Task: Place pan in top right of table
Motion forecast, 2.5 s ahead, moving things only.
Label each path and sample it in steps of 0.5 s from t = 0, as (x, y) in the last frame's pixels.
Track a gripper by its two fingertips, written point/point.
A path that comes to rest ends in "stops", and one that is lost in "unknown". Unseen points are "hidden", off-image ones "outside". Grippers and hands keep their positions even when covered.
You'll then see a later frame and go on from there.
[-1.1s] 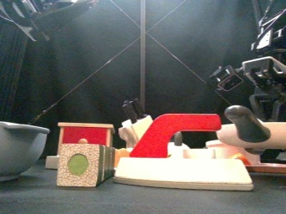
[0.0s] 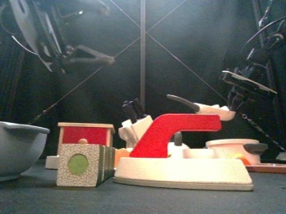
white toy pan with dark handle: (209, 110) (212, 115) (212, 124) (211, 131) hidden hidden
left gripper: (113, 60)/(108, 12) (96, 75)/(78, 48) (83, 62)/(60, 33) (82, 66)/(59, 38) (81, 68)/(59, 41) (81, 71)/(59, 43)
right gripper: (230, 112)/(233, 115) (232, 116)/(236, 119) (233, 124)/(236, 127) (231, 133)/(235, 136) (228, 140)/(232, 142) (226, 146)/(230, 149)

